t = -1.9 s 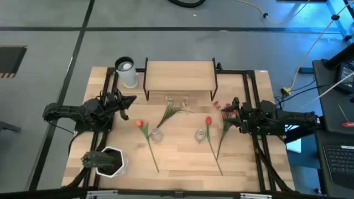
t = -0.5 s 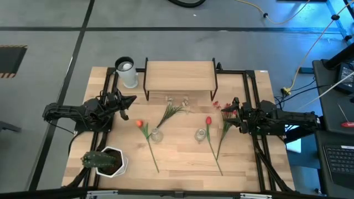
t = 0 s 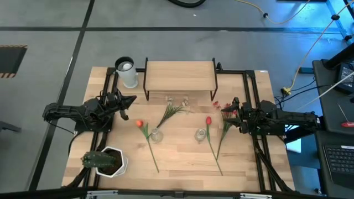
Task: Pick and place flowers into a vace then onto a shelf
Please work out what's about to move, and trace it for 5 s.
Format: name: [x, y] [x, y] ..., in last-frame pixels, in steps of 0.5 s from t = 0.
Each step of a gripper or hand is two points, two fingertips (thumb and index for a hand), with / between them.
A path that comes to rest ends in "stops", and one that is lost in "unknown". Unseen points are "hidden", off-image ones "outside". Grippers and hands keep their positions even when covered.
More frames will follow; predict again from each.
robot's right gripper: [224, 120]/[222, 111] [223, 119]/[222, 110] [221, 103]/[224, 97] [227, 92]/[233, 88] [227, 92]/[233, 88] [227, 92]/[233, 88] [224, 91]/[230, 86] [217, 92]/[222, 87] [223, 114]/[231, 112] [223, 124]/[231, 123] [224, 130]/[232, 130]

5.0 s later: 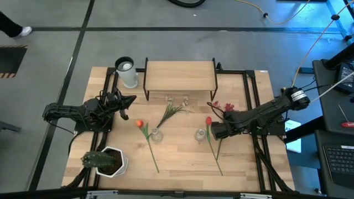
pink flower bunch: [227, 124] [227, 124] [228, 124] [228, 123] [216, 105] [206, 97] [197, 107] [190, 117] [187, 117] [189, 117] [195, 118]
small clear glass vase: [200, 135] [200, 135] [200, 135] [200, 135] [200, 135] [200, 135] [200, 136] [201, 137] [206, 138] [208, 139] [212, 141]
robot's right gripper: [224, 130]/[232, 131] [223, 132]/[231, 133] [226, 132]/[230, 132] [226, 132]/[227, 132] [208, 108]/[208, 108] [202, 108]/[202, 108] [194, 118]/[194, 117] [192, 124]/[192, 124] [191, 125]/[192, 124] [192, 124]/[192, 124] [198, 127]/[198, 127]

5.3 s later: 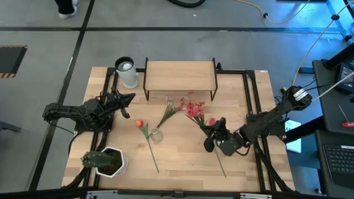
pink flower bunch: [198, 119] [199, 121] [200, 124] [200, 125] [199, 128] [201, 128] [200, 131] [200, 131] [199, 128] [193, 125] [189, 124]
small clear glass vase: [214, 142] [215, 145] [215, 148] [215, 148] [214, 153] [214, 153] [214, 153] [214, 153] [212, 152] [207, 149] [204, 148]
robot's right gripper: [200, 127]/[201, 127] [201, 131]/[202, 130] [202, 134]/[203, 133] [202, 134]/[203, 134] [203, 138]/[204, 137] [203, 141]/[204, 137] [209, 145]/[210, 141] [221, 156]/[222, 153] [221, 157]/[223, 153] [213, 158]/[215, 154] [208, 151]/[210, 147]

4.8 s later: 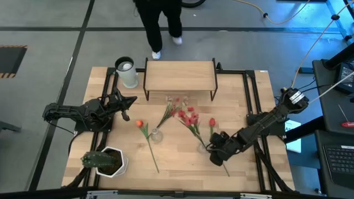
hand on the left: outside [154, 2]/[152, 6] [159, 2]/[157, 6] outside [119, 5]/[114, 9] outside outside outside outside outside outside
hand on the right: outside [171, 7]/[173, 12] [168, 3]/[169, 9] [164, 5]/[166, 11] [141, 22]/[144, 28] [138, 30]/[142, 34] [64, 39]/[68, 43] [62, 51]/[67, 53] outside outside outside
robot's right gripper: [209, 152]/[210, 148] [208, 151]/[210, 147] [208, 151]/[210, 147] [210, 152]/[212, 149] [219, 147]/[222, 145] [214, 140]/[217, 138] [210, 140]/[213, 137] [211, 140]/[214, 137] [214, 140]/[218, 137] stops

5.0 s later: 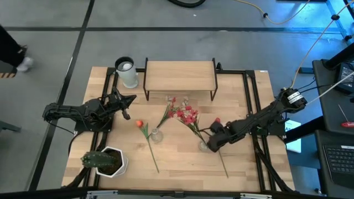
red tulip: [218, 144] [218, 144] [218, 144] [218, 141] [217, 137] [218, 120] [215, 111] [208, 119] [204, 128] [202, 130] [200, 129]
robot's right gripper: [214, 139]/[217, 136] [214, 141]/[217, 138] [216, 145]/[218, 142] [217, 145]/[217, 145] [218, 144]/[218, 144] [219, 116]/[219, 116] [213, 116]/[213, 116] [206, 125]/[206, 125] [203, 132]/[203, 132] [201, 135]/[201, 135] [201, 137]/[203, 133]

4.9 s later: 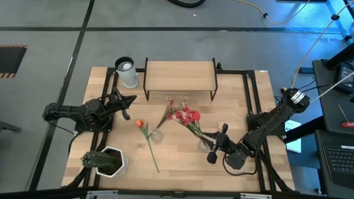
pink flower bunch: [187, 122] [187, 122] [187, 122] [187, 122] [187, 122] [187, 121] [185, 122] [186, 116] [193, 83] [199, 45] [191, 36]
red tulip: [200, 129] [200, 129] [200, 129] [200, 129] [200, 129] [199, 127] [197, 128] [198, 123] [205, 88] [209, 49] [200, 41]
small clear glass vase: [204, 145] [204, 145] [204, 145] [204, 145] [204, 145] [204, 144] [202, 146] [202, 147] [202, 117] [205, 81] [202, 70]
robot's right gripper: [201, 137]/[202, 134] [205, 139]/[206, 136] [218, 152]/[220, 149] [218, 156]/[220, 147] [209, 149]/[212, 140] [204, 147]/[206, 138] [201, 148]/[203, 140] [201, 147]/[202, 142] [199, 120]/[202, 114] [204, 76]/[208, 72] [200, 68]/[204, 64]

